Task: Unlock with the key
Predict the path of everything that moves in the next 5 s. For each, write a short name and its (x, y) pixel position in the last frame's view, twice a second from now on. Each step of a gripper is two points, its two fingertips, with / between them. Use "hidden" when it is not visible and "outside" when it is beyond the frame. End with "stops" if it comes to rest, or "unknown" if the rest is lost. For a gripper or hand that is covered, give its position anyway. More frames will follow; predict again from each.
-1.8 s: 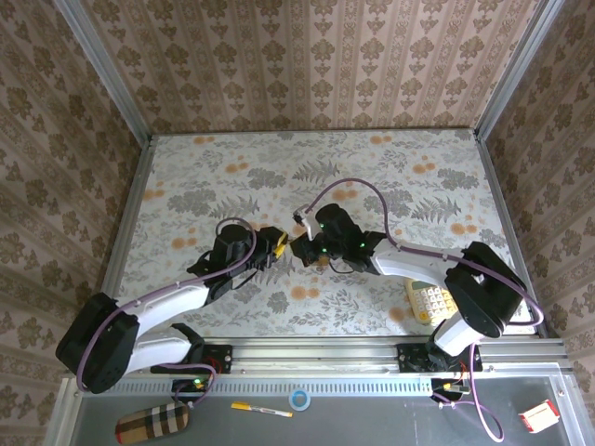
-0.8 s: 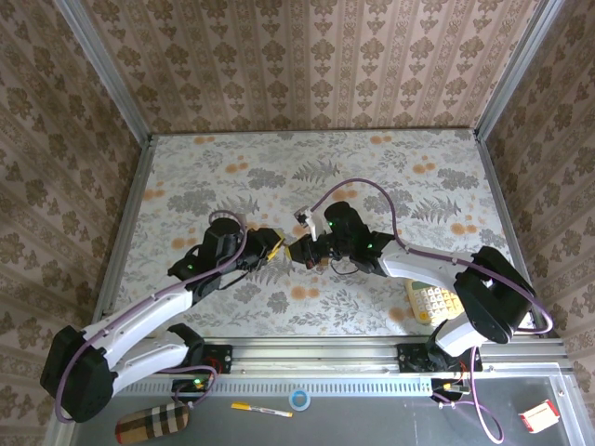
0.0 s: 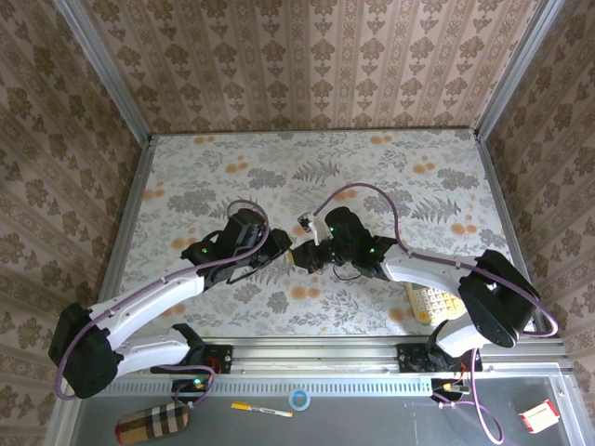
small black padlock: hidden hidden (278, 256) (271, 257) (267, 252) (256, 266) (246, 280) (237, 291) stops
small key with ring: (290, 250) (288, 254) hidden (277, 258) (272, 257) (260, 273) (248, 288) (239, 300) stops
robot's left gripper: (284, 247)/(290, 243) (283, 253)/(289, 249) (280, 252)/(284, 247) (270, 253)/(274, 249) (262, 251)/(267, 246) (264, 252)/(269, 247) (269, 248)/(270, 247) (265, 248)/(265, 247) (226, 276)/(244, 268) (227, 291)/(243, 287) (228, 293)/(243, 288)
robot's right gripper: (288, 256)/(288, 256) (286, 260)/(286, 260) (279, 262)/(284, 259) (273, 267)/(281, 260) (274, 265)/(281, 260) (272, 264)/(278, 261) (270, 257)/(273, 255) (273, 257)/(276, 256) (293, 260)/(305, 254) (303, 267)/(318, 260) (303, 266)/(318, 259)

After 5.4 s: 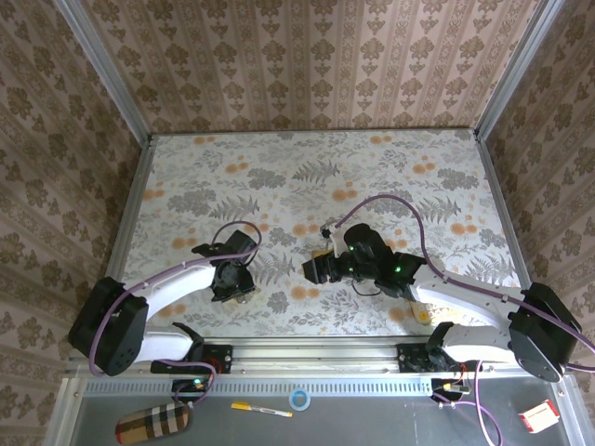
small black padlock: (238, 293) hidden hidden hidden hidden hidden hidden (314, 253) (315, 250) (316, 246) (311, 252)
small key with ring: (242, 300) (247, 299) hidden hidden hidden hidden hidden hidden hidden (325, 244) (320, 251)
robot's left gripper: (233, 293)/(246, 289) (236, 293)/(245, 290) (278, 258)/(286, 261) (296, 254)/(301, 261) (307, 255)/(312, 263) (308, 256)/(312, 264) (309, 257)/(313, 265) (299, 238)/(317, 257) (286, 248)/(302, 239) (312, 258)/(318, 239) (307, 256)/(310, 236)
robot's right gripper: (303, 267)/(318, 259) (305, 267)/(320, 259) (326, 249)/(341, 247) (328, 240)/(335, 241) (314, 252)/(320, 254) (316, 253)/(319, 254) (318, 253)/(318, 253) (320, 250)/(320, 250) (322, 244)/(323, 244) (324, 237)/(325, 237) (320, 248)/(321, 248)

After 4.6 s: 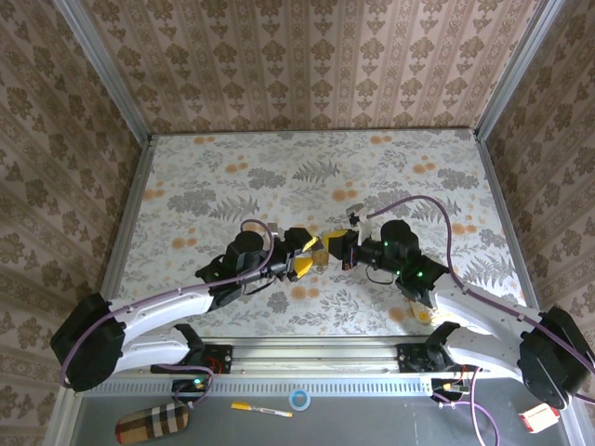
small black padlock: (316, 245) (309, 255) (307, 252) (307, 250) (303, 240) (300, 235) (300, 250) (296, 260) (284, 256) (281, 257) (280, 259)
small key with ring: (325, 242) (318, 254) (316, 253) (316, 252) (313, 243) (311, 238) (314, 255) (307, 266) (295, 264) (289, 266) (284, 269)
robot's left gripper: (311, 259)/(316, 239) (308, 256)/(311, 237) (308, 244)/(308, 241) (306, 240)/(306, 238) (302, 224)/(303, 223) (298, 217)/(299, 216) (301, 225)/(301, 224) (296, 234)/(297, 233) (291, 232)/(292, 231) (279, 255)/(281, 254) (283, 251)/(285, 251)
robot's right gripper: (324, 238)/(324, 238) (318, 250)/(319, 249) (316, 252)/(316, 252) (316, 253)/(316, 253) (317, 241)/(317, 241) (314, 236)/(314, 236) (316, 238)/(323, 234) (309, 255)/(319, 246) (301, 269)/(314, 257) (320, 259)/(342, 246) (330, 261)/(353, 248)

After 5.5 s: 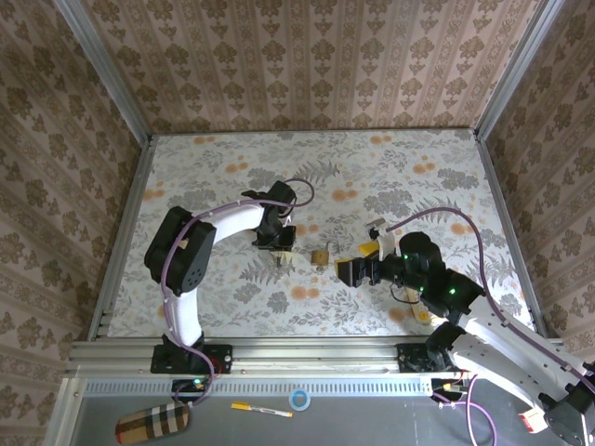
small black padlock: (279, 260) (282, 259) (286, 258) (289, 259) (291, 260) hidden hidden (335, 287) (335, 287) hidden hidden
small key with ring: (279, 271) (282, 270) (286, 269) (288, 269) (291, 269) hidden hidden (337, 300) (337, 300) hidden hidden
robot's left gripper: (285, 251)/(286, 251) (286, 251)/(293, 251) (285, 250)/(299, 249) (281, 252)/(295, 252) (283, 260)/(294, 261) (286, 259)/(293, 261) (302, 255)/(302, 255) (297, 250)/(309, 259) (283, 249)/(299, 255) (272, 251)/(289, 255) (270, 253)/(286, 256)
robot's right gripper: (336, 262)/(359, 248) (338, 264)/(360, 251) (339, 266)/(361, 253) (339, 268)/(361, 254) (339, 268)/(361, 255) (338, 260)/(362, 252) (322, 229)/(342, 233) (335, 238)/(356, 243) (331, 291)/(354, 285) (333, 296)/(352, 288) (331, 294)/(349, 284)

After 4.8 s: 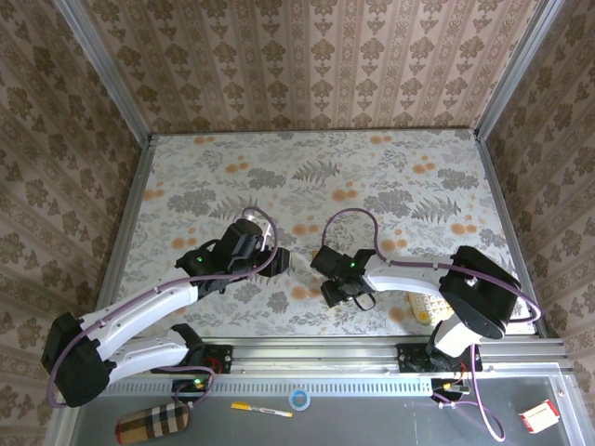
robot's left gripper: (270, 252)/(286, 256) (269, 253)/(286, 256) (279, 258)/(294, 260) (307, 263)/(319, 263) (311, 265)/(322, 265) (314, 262)/(323, 262) (298, 254)/(311, 251) (307, 251)/(316, 247) (321, 252)/(326, 249) (328, 254)/(330, 253) (325, 257)/(328, 256)
robot's right gripper: (333, 295)/(351, 286) (331, 294)/(344, 286) (333, 290)/(340, 286) (329, 274)/(336, 269) (328, 277)/(334, 272) (331, 274)/(337, 270) (331, 274)/(337, 270) (328, 278)/(334, 273) (322, 278)/(327, 274) (326, 267)/(331, 264) (332, 270)/(338, 268)

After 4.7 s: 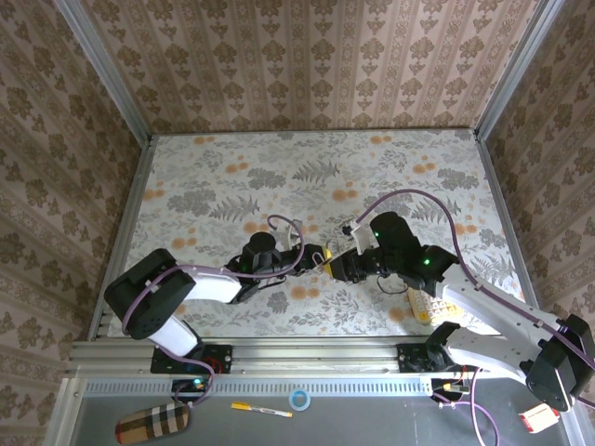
small black padlock: (322, 262) (326, 264) (326, 264) (324, 267) (322, 271) (316, 273) (287, 279) (258, 282) (255, 271) (262, 269) (269, 273)
small key with ring: hidden hidden hidden hidden hidden hidden (286, 292) (260, 298) hidden hidden (272, 264)
robot's left gripper: (327, 256)/(330, 254) (323, 261)/(327, 259) (303, 259)/(313, 252) (307, 258)/(319, 251) (313, 269)/(323, 264) (321, 268)/(322, 267) (294, 267)/(296, 267) (247, 276)/(248, 276) (247, 268)/(248, 268) (268, 260)/(269, 261) (274, 264)/(277, 267)
robot's right gripper: (327, 267)/(332, 265) (333, 269)/(339, 267) (334, 269)/(340, 266) (330, 277)/(335, 274) (328, 278)/(334, 275) (322, 279)/(328, 276) (303, 274)/(318, 264) (306, 268)/(332, 252) (329, 272)/(355, 255) (339, 276)/(364, 258) (339, 276)/(364, 258)

